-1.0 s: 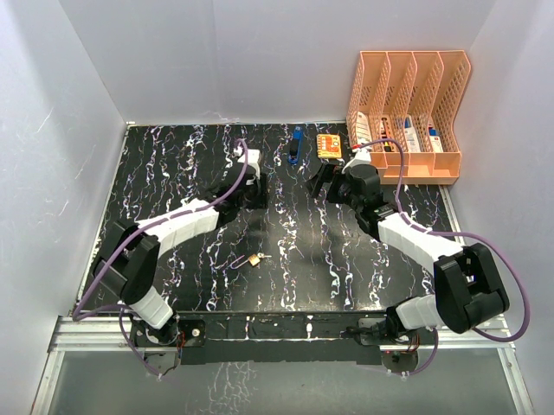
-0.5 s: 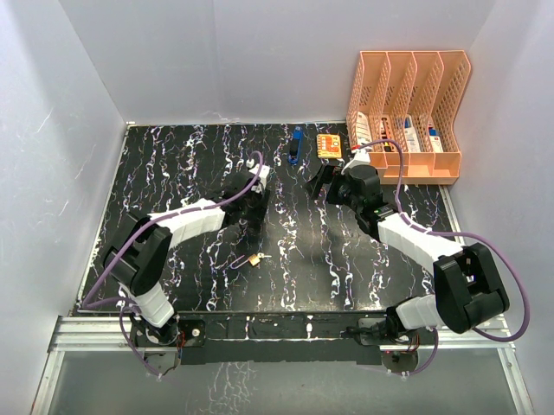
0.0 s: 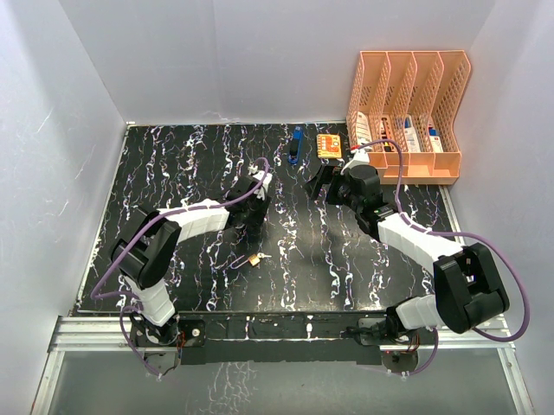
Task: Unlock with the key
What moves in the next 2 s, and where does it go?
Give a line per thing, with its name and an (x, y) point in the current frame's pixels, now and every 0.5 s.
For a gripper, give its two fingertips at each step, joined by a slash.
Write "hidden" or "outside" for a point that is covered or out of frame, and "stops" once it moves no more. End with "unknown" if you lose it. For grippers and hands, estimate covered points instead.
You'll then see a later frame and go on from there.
robot's left gripper: (248, 215)/(260, 220) (244, 217)/(258, 223) (231, 199)/(260, 206) (164, 215)/(193, 196) (141, 244)/(165, 217)
robot's right gripper: (305, 185)/(330, 188) (304, 186)/(329, 188) (305, 186)/(331, 189) (322, 192)/(349, 200) (333, 193)/(361, 203)

